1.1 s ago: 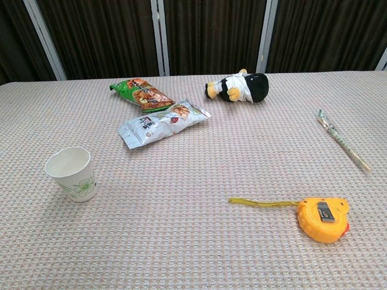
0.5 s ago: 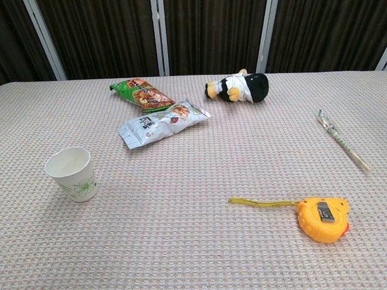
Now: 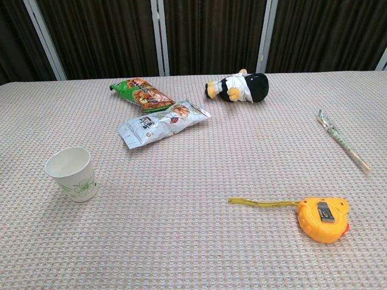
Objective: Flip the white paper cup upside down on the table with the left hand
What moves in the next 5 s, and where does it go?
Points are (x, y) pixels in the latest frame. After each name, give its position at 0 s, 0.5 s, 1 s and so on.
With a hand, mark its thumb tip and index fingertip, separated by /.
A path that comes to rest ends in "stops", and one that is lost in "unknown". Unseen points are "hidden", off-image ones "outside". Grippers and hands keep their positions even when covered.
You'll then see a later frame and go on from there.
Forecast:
white paper cup: (73, 173) (73, 173) (73, 173) (79, 172) (98, 170) (105, 170) (86, 172) (87, 172) (87, 174) (106, 160) (130, 165)
left robot hand: outside (44, 182)/(70, 118) (66, 188)/(88, 139) (76, 181)/(90, 148) (96, 171)/(103, 147) (100, 173)/(109, 145) (78, 180)/(95, 141) (83, 184)/(101, 149) (94, 190)/(106, 163) (115, 173)/(123, 147) (141, 175)/(145, 146)

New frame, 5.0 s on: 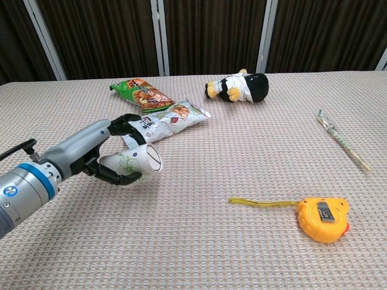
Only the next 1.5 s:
white paper cup: (130, 165) (116, 174) (109, 175) (109, 175)
left robot hand: (141, 175)/(145, 146) (116, 189)/(123, 147) (76, 183)/(87, 119) (45, 170)/(54, 94)

